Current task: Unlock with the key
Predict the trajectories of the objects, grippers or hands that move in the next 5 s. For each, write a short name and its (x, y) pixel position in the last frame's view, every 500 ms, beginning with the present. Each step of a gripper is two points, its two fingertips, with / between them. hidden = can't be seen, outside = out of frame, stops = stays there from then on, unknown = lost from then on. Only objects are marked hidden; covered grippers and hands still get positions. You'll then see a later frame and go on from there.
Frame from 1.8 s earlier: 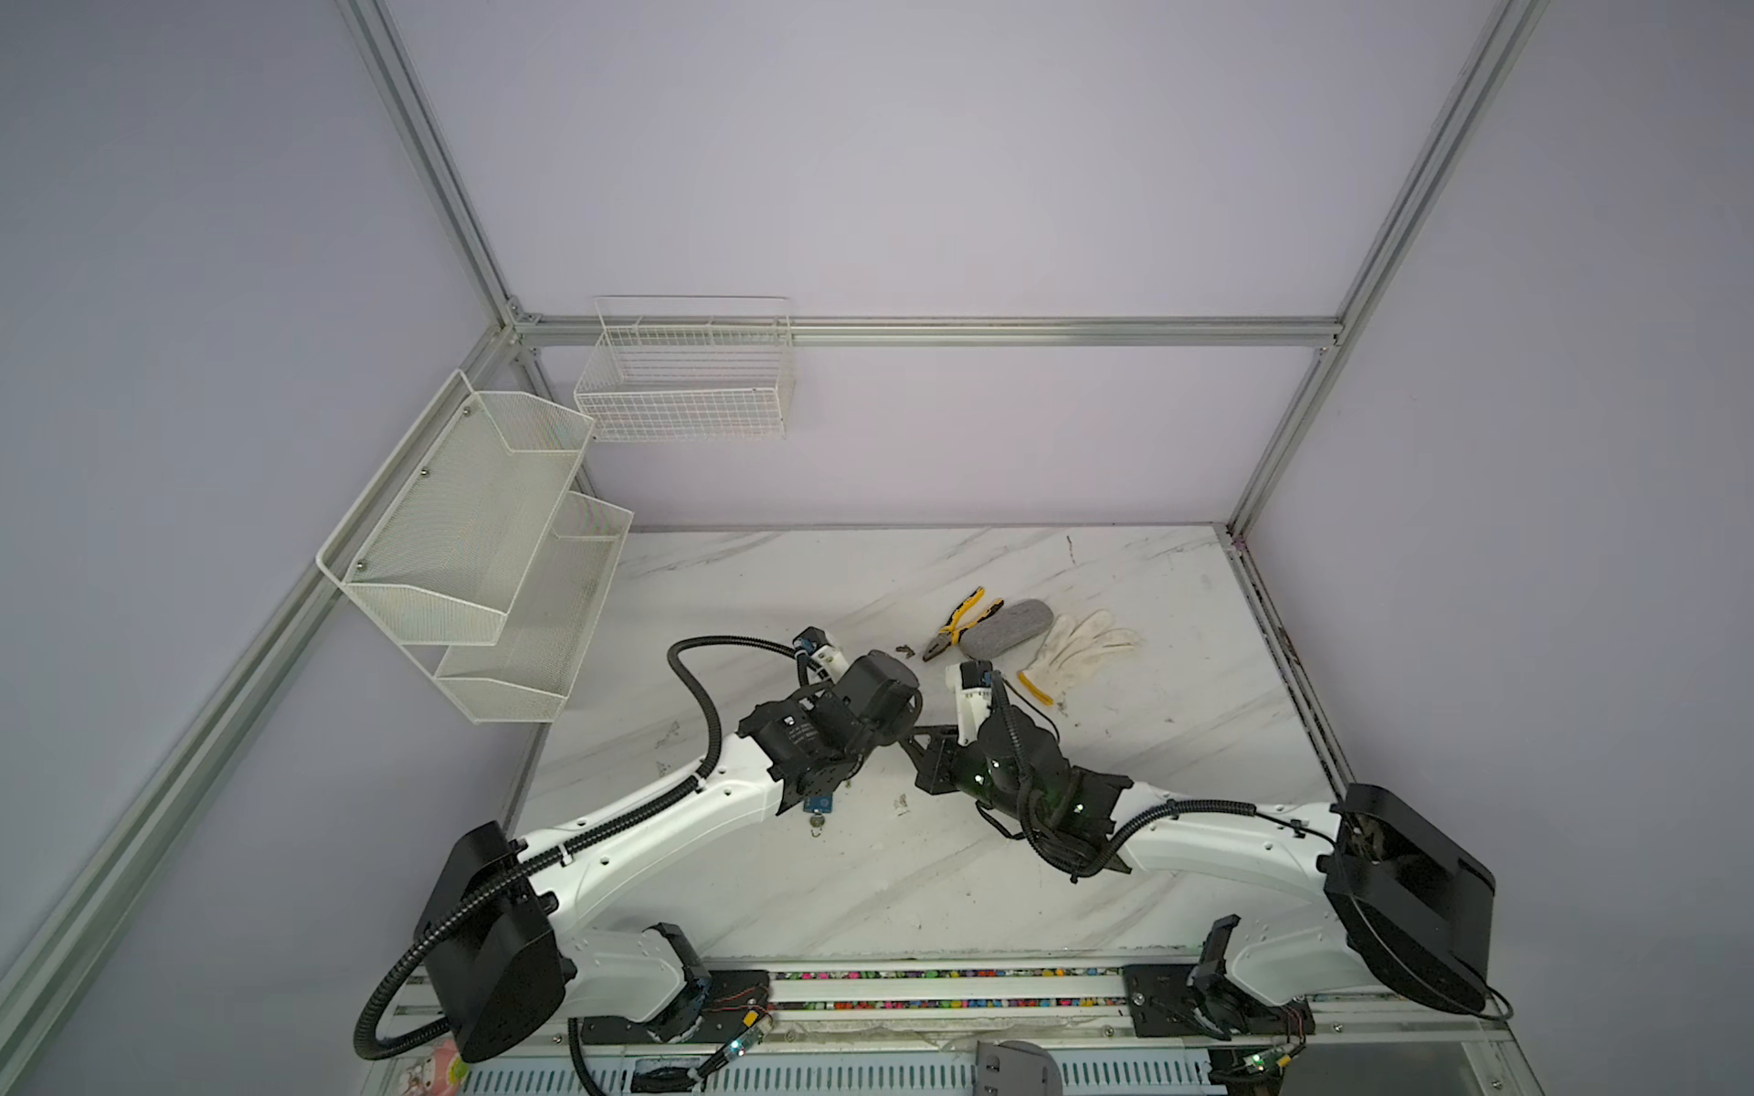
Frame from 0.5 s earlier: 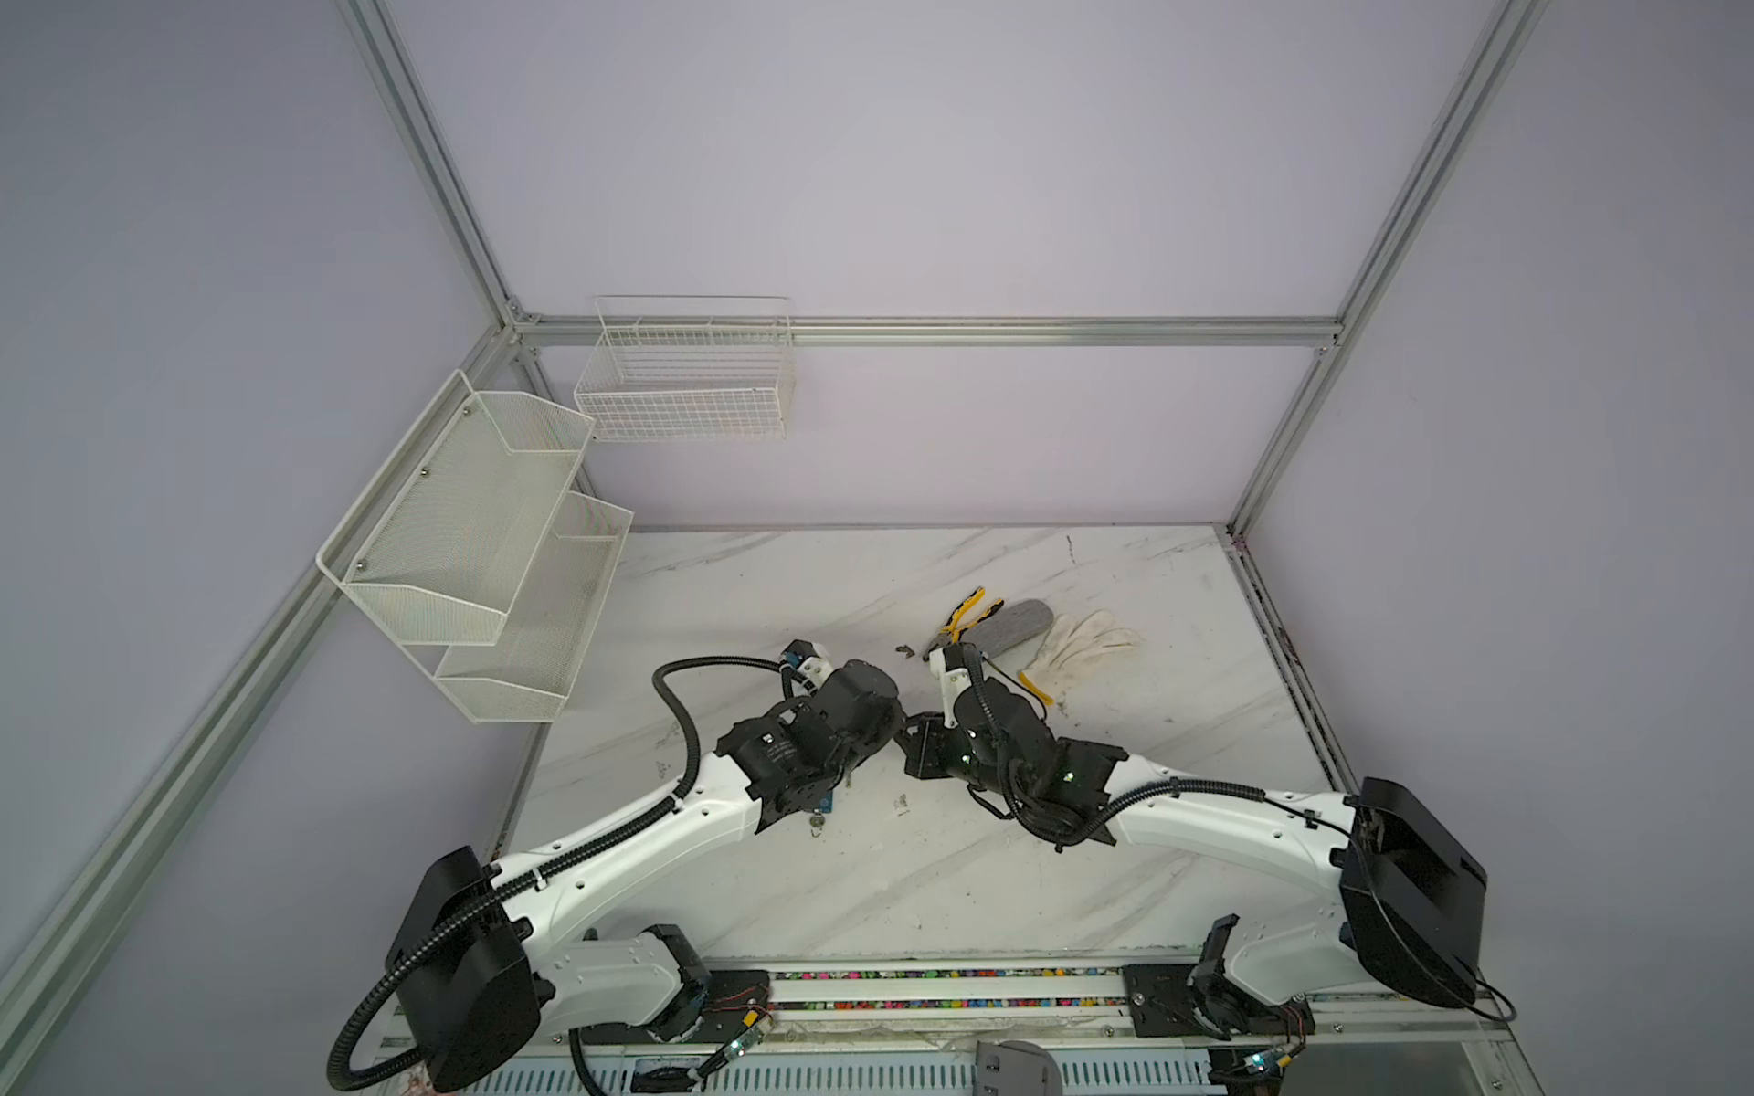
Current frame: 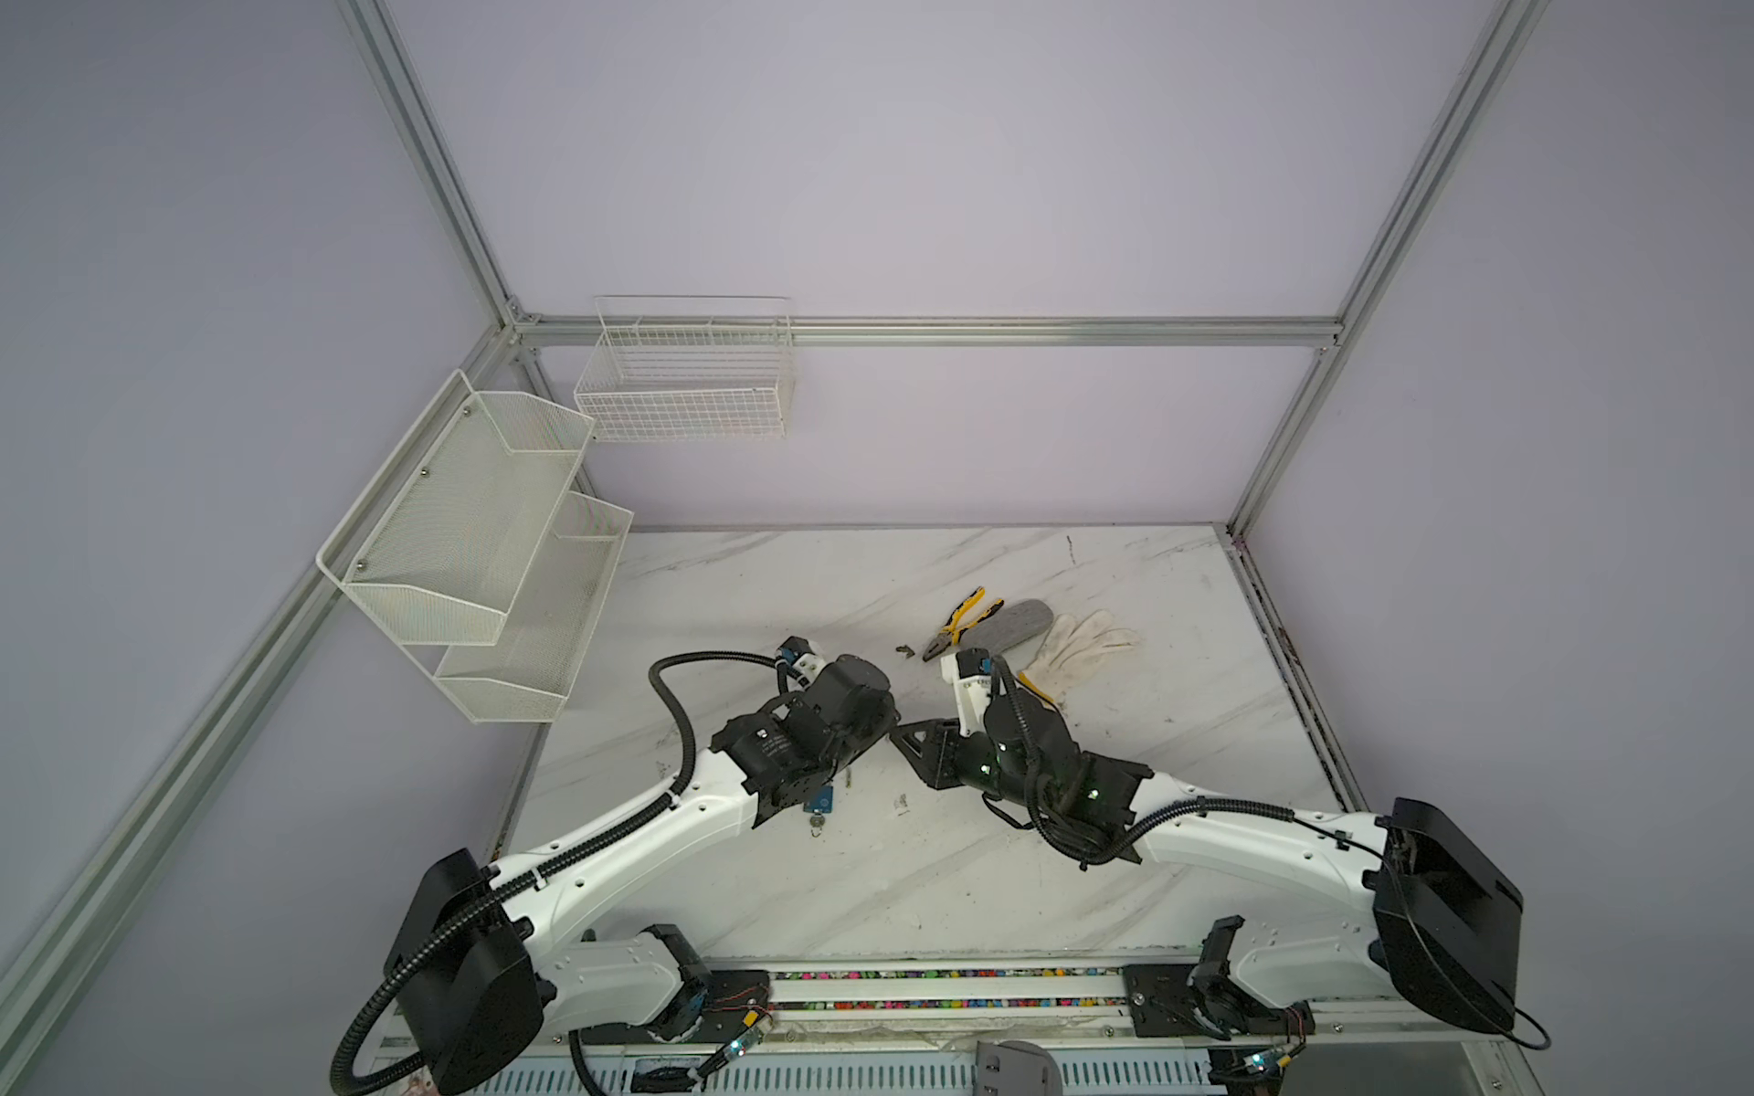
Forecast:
robot's left gripper: (870, 710)/(886, 696) (873, 704)/(889, 690) (879, 703)/(895, 690) (879, 690)/(895, 677) (877, 688)/(892, 675) (872, 686)/(888, 673) (873, 686)/(888, 672) (877, 681)/(891, 667) stops
robot's right gripper: (891, 731)/(904, 731) (897, 725)/(906, 726) (899, 721)/(902, 721) (904, 708)/(914, 708) (897, 702)/(907, 703) (893, 698)/(903, 699) (897, 699)/(908, 700) (905, 697)/(916, 698) (899, 695)/(909, 696) (893, 695)/(897, 695) (891, 691)/(893, 693)

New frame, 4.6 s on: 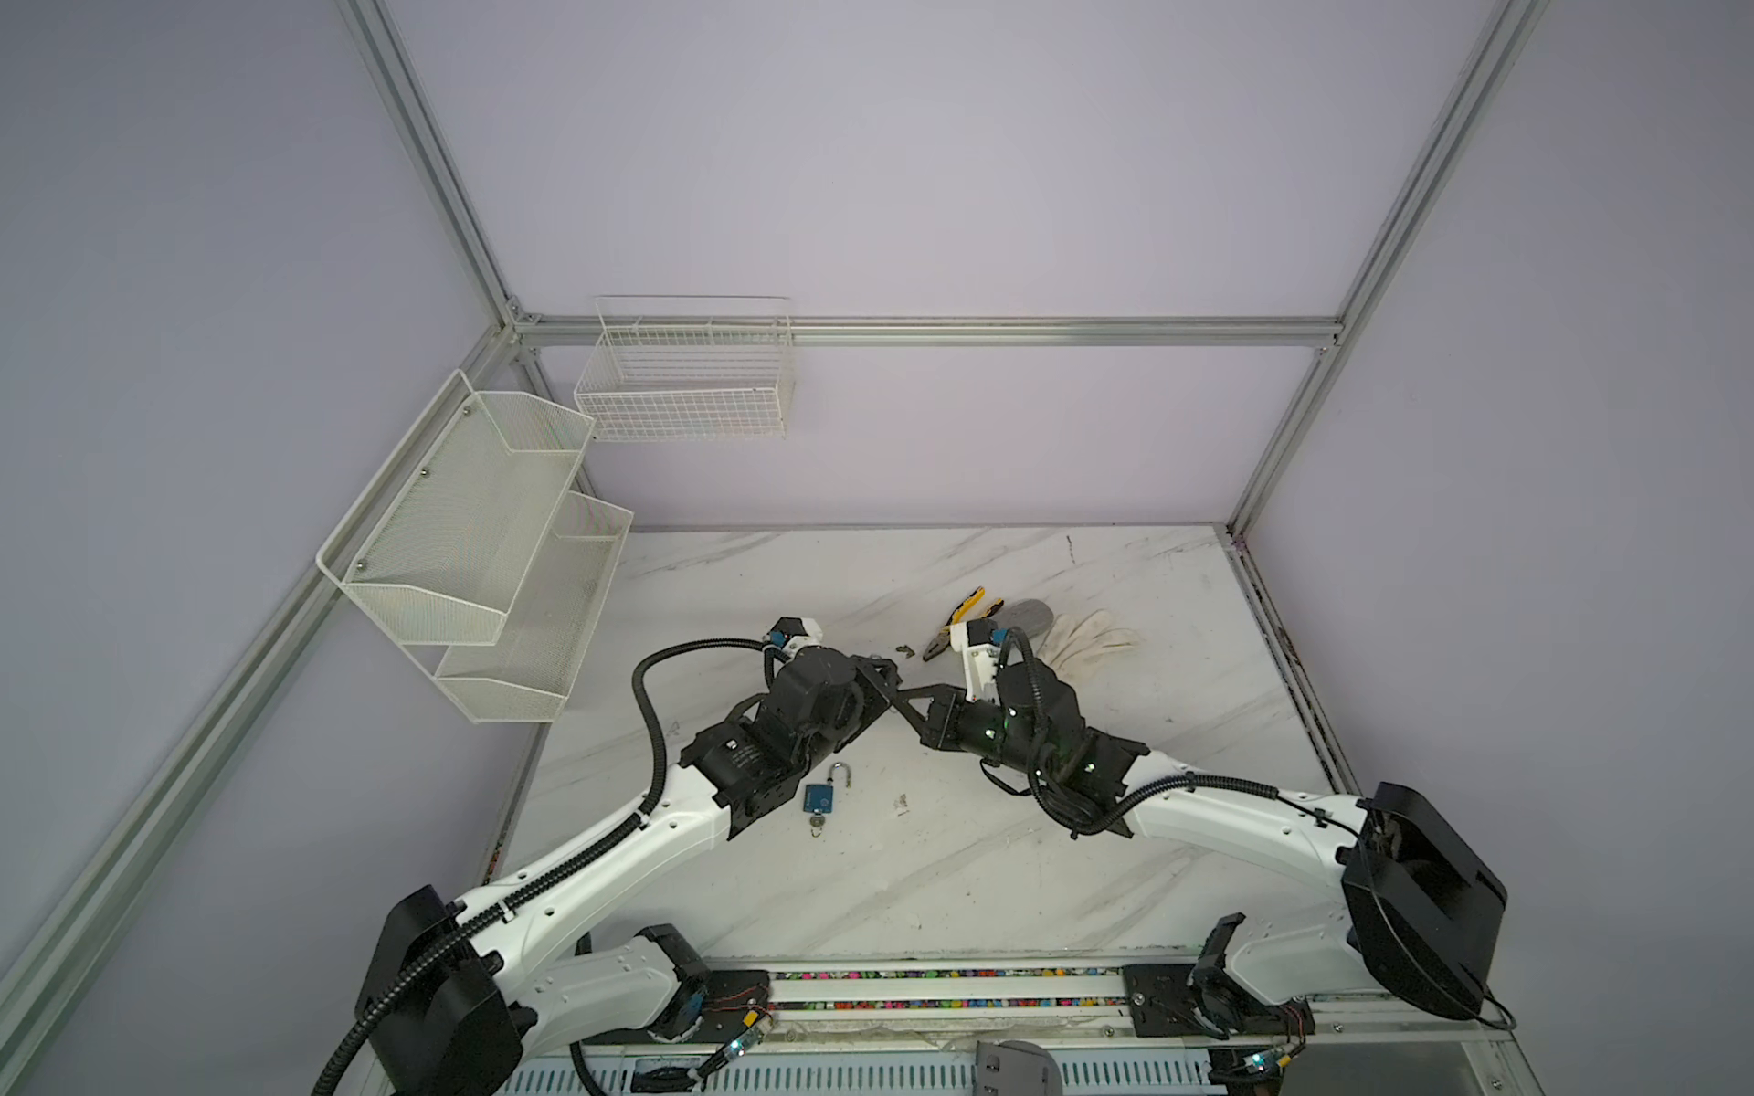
robot's left gripper: (881, 681)/(895, 667) (884, 671)/(895, 658) (882, 672)/(894, 659) (861, 689)/(877, 680) (860, 666)/(880, 671) (874, 663)/(894, 673) (876, 659)/(896, 670) (875, 664)/(895, 675) (876, 659)/(896, 670) (876, 687)/(896, 696) (907, 752)/(928, 753)
robot's right gripper: (892, 698)/(896, 699) (891, 689)/(893, 691) (893, 690)/(895, 692) (914, 686)/(931, 690) (915, 656)/(949, 653) (893, 645)/(938, 636) (888, 638)/(936, 626) (897, 636)/(949, 622) (907, 646)/(958, 628) (967, 642)/(1024, 634) (1010, 660)/(1061, 669)

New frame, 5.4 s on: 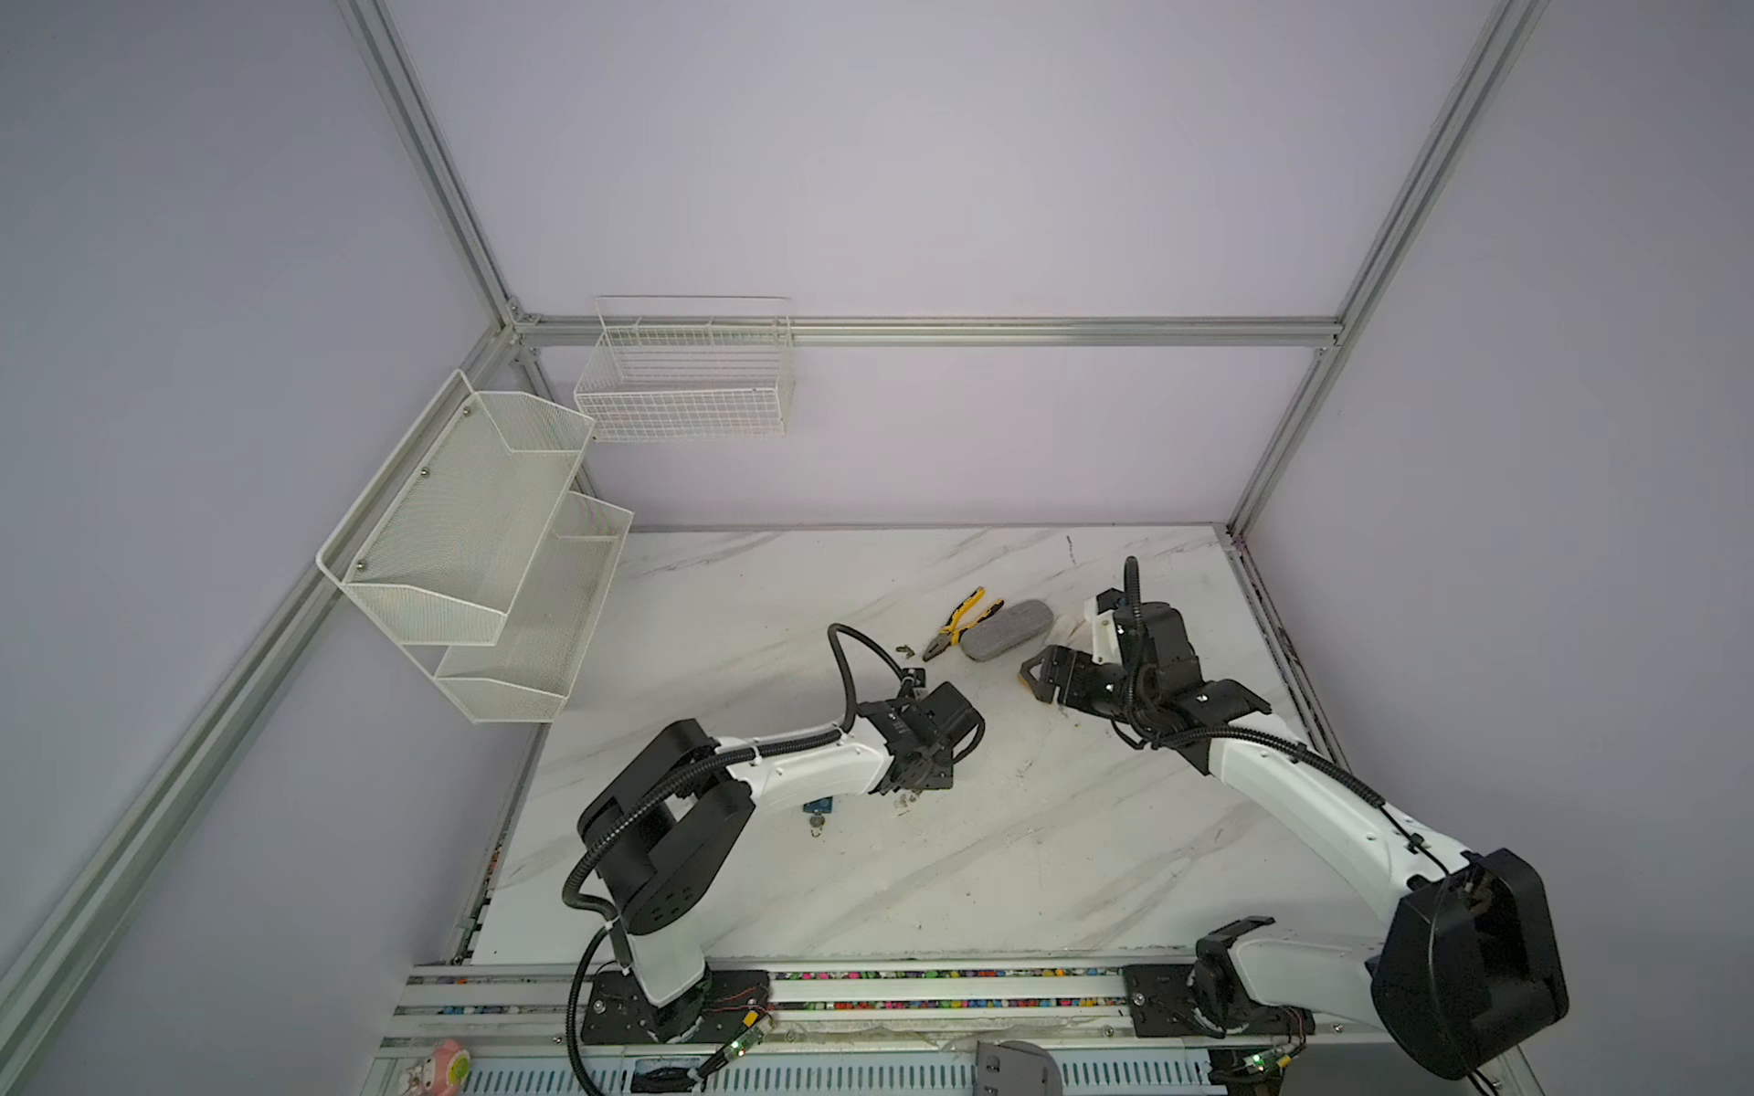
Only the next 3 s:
robot's left gripper: (909, 763)/(929, 763) (916, 757)/(935, 758) (919, 754)/(939, 755) (905, 727)/(957, 725) (666, 657)/(744, 629) (635, 693)/(705, 675) (653, 694)/(722, 681)
robot's right gripper: (1023, 668)/(1072, 682) (1027, 667)/(1074, 682) (1029, 663)/(1074, 678) (1039, 655)/(1085, 670) (1146, 599)/(1207, 636) (1160, 630)/(1223, 661) (1126, 626)/(1191, 639)

